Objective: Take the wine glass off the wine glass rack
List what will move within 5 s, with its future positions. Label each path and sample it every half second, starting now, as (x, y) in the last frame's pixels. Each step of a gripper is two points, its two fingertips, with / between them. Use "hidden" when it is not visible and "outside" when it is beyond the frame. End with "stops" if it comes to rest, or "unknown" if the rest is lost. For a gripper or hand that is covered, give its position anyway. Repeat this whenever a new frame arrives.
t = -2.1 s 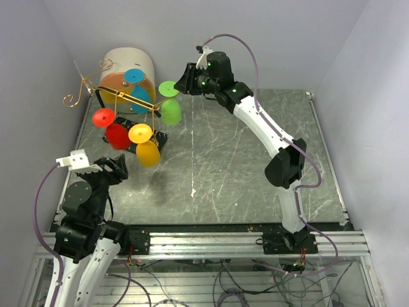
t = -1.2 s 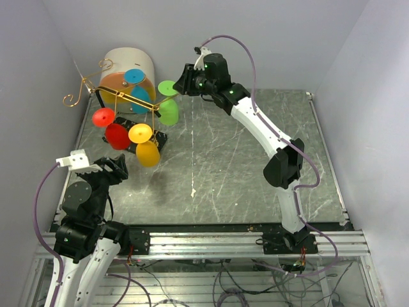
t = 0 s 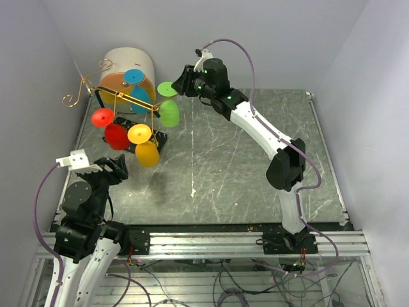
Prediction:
green wine glass: (169, 108) (177, 107) (184, 103) (187, 94) (184, 96) (182, 95) (180, 95) (180, 95) (183, 98) (181, 98) (176, 101)
robot's right gripper: (171, 87)/(177, 86) (167, 89)/(172, 89) (167, 94)/(170, 94) (177, 93)/(178, 93) (178, 92)/(179, 92) (176, 90)/(176, 90) (175, 90)/(176, 90) (176, 90)/(176, 90) (177, 93)/(177, 94) (175, 94)/(175, 94) (169, 96)/(170, 96)

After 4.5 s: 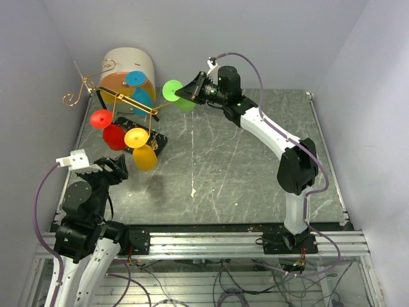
green wine glass: (181, 98) (176, 101) (175, 96) (181, 98) (183, 100) (181, 102) (171, 99) (188, 78) (252, 78) (233, 126) (215, 123)
robot's left gripper: (104, 157)/(122, 154) (104, 157)/(122, 154) (104, 157)/(122, 154) (104, 157)/(122, 154) (104, 157)/(122, 154) (104, 157)/(122, 154) (104, 157)/(122, 154) (102, 158)/(123, 153) (136, 132)/(136, 132) (164, 127)/(172, 124) (169, 140)/(174, 135)
robot's right gripper: (175, 94)/(176, 94) (170, 97)/(170, 97) (167, 90)/(168, 91) (177, 94)/(177, 95) (181, 94)/(181, 94) (176, 97)/(176, 97) (167, 93)/(167, 93) (182, 75)/(183, 75) (235, 92)/(236, 92) (213, 152)/(214, 151) (197, 153)/(198, 152)

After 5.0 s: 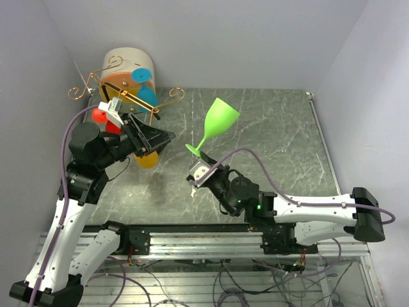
green wine glass: (216, 123) (204, 123) (201, 123) (195, 137) (192, 146) (189, 154) (189, 155) (190, 153) (203, 135) (225, 104) (252, 107)
robot's left gripper: (169, 140)/(174, 134) (170, 146)/(175, 140) (172, 150)/(176, 144) (174, 150)/(174, 150) (168, 153)/(168, 153) (162, 157)/(162, 157) (161, 156)/(161, 156) (162, 153)/(162, 153) (163, 151)/(163, 151) (134, 138)/(142, 137) (105, 142)/(114, 140)
robot's right gripper: (199, 152)/(200, 151) (187, 153)/(188, 152) (182, 152)/(183, 151) (180, 163)/(188, 154) (223, 167)/(231, 161) (245, 117)/(245, 117) (209, 132)/(219, 122) (207, 144)/(213, 134) (203, 138)/(204, 138) (239, 103)/(240, 103) (265, 106)/(265, 106)

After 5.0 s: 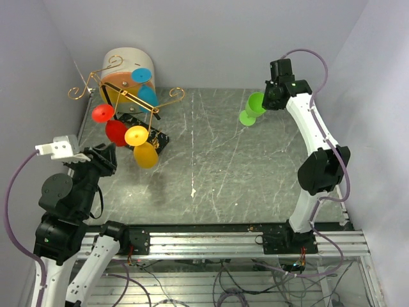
green wine glass: (254, 107) (254, 119) stops
robot's left gripper: (104, 143)/(113, 142) (103, 155)/(112, 153) (103, 155)/(112, 153) (102, 156)/(110, 154) (101, 156)/(109, 154) (101, 156)/(110, 154) (101, 156)/(110, 154) (102, 156)/(110, 154) (97, 158)/(107, 155) stops
robot's right gripper: (266, 107)/(267, 108) (266, 119)/(266, 119) (262, 117)/(270, 119) (252, 77)/(260, 68) (186, 134)/(175, 104) (191, 130)/(180, 94) (183, 131)/(173, 95) (160, 81)/(163, 77) (147, 128)/(152, 129) (144, 132)/(150, 131) (143, 134)/(149, 133)

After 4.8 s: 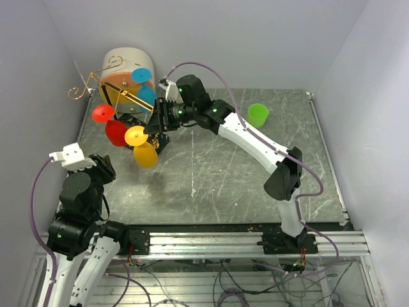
yellow wine glass: (142, 150) (143, 150) (142, 149) (142, 149) (141, 149) (142, 149) (145, 145) (148, 140) (150, 134) (146, 127) (135, 125)
robot's right gripper: (144, 132)/(150, 132) (142, 135)/(147, 135) (138, 132)/(143, 131) (138, 128)/(145, 127) (137, 125)/(144, 124) (138, 129)/(143, 127) (136, 133)/(140, 132) (136, 133)/(136, 132) (142, 125)/(142, 125) (141, 118)/(142, 118) (130, 117)/(130, 117)

